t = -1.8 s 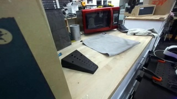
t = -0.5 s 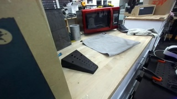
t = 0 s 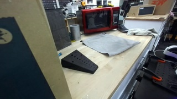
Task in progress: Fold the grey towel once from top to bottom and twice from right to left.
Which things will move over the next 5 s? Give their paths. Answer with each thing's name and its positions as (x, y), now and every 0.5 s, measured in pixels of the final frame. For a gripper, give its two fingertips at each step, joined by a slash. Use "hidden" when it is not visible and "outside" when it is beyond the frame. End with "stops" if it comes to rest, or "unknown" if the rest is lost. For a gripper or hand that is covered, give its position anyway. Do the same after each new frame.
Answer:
gripper: (124, 17)/(121, 16) (120, 22)/(117, 21) (118, 26)/(114, 25) (112, 30)/(108, 30) (109, 31)/(105, 31) (109, 31)/(105, 32) (109, 35)/(105, 36) (106, 36)/(105, 36) (106, 34)/(106, 34) (109, 32)/(109, 32) (112, 35)/(112, 35)

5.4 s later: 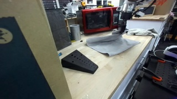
grey towel: (113, 45) (121, 45) (123, 46) (123, 46) (123, 46) (123, 46) (123, 46) (123, 46) (122, 46) (122, 46) (120, 45)
gripper: (120, 35)/(120, 35) (134, 31)/(134, 31) (134, 30)/(136, 32) (129, 29)/(130, 31) (123, 35)/(122, 37) (120, 39)/(119, 42) (119, 42)/(121, 46) (114, 41)/(117, 45) (112, 44)/(113, 47) (110, 46)/(111, 47) (107, 42)/(107, 42)

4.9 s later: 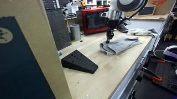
grey towel: (120, 45) (118, 44) (115, 43) (115, 43) (115, 43) (115, 43) (115, 43) (115, 43) (116, 43) (116, 43) (117, 42)
gripper: (108, 43)/(108, 43) (105, 39)/(105, 39) (100, 36)/(100, 38) (106, 26)/(103, 28) (120, 25)/(115, 26) (124, 29)/(118, 30) (129, 32)/(122, 32) (131, 35)/(125, 35) (130, 38)/(124, 37) (128, 40)/(124, 39) (125, 41)/(123, 40)

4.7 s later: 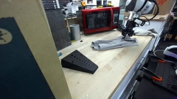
grey towel: (116, 43) (118, 41) (120, 40) (122, 38) (120, 37) (118, 36) (115, 36) (113, 36) (111, 37) (110, 38) (108, 39)
gripper: (127, 40)/(123, 40) (124, 40)/(124, 40) (127, 33)/(127, 33) (128, 30)/(128, 30) (126, 29)/(126, 29) (120, 27)/(119, 27) (116, 27)/(115, 27) (113, 28)/(112, 28) (106, 29)/(106, 29) (104, 31)/(103, 31) (101, 32)/(101, 32)

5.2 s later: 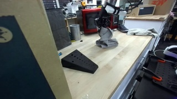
grey towel: (106, 39) (103, 43) (102, 44) stops
gripper: (100, 32)/(99, 32) (100, 27)/(94, 26) (106, 24)/(98, 23) (109, 32)/(103, 30) (108, 37)/(103, 36) (105, 40)/(101, 40) (102, 44)/(98, 43) (99, 46)/(96, 45) (101, 30)/(98, 27) (108, 22)/(104, 18) (111, 31)/(106, 29)

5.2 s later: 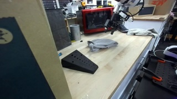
grey towel: (102, 44) (102, 44) (102, 44) (106, 42) (110, 38) (115, 35) (113, 35) (111, 35) (109, 36) (106, 38) (104, 40)
gripper: (111, 34)/(106, 32) (113, 39)/(107, 37) (112, 42)/(107, 41) (110, 42)/(109, 41) (115, 34)/(114, 34) (119, 29)/(118, 29) (115, 29)/(115, 29) (112, 30)/(111, 30) (111, 30)/(110, 31) (106, 35)/(105, 35) (103, 36)/(101, 38)

